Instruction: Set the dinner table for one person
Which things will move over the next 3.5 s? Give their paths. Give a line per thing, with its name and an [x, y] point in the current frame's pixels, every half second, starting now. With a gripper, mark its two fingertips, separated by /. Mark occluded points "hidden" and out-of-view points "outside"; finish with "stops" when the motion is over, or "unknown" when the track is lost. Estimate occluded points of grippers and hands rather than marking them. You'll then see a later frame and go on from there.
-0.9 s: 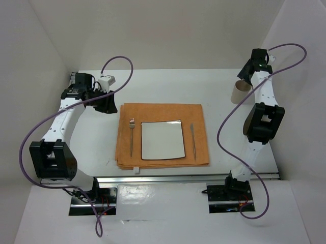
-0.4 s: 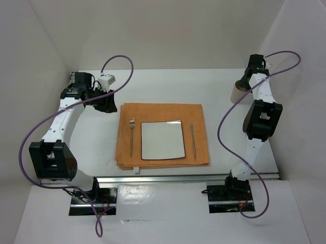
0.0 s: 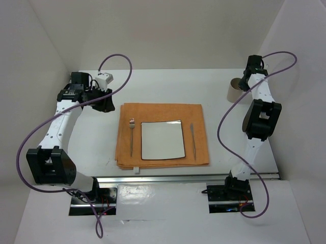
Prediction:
beige cup: [236, 90] [191, 96] [185, 108] stops
robot's left gripper: [109, 107]/[115, 109] [106, 110]/[111, 112] [96, 109]/[110, 112] [95, 109]/[109, 112] [91, 106]/[107, 111] [82, 119]/[99, 124] [68, 137]/[88, 144] [69, 144]/[89, 150]
robot's right gripper: [243, 90]/[244, 90] [199, 94]/[199, 94] [193, 105]/[193, 105] [188, 106]/[198, 106] [192, 83]/[210, 85] [218, 119]/[235, 129] [217, 134]/[233, 143] [215, 140]/[229, 147]

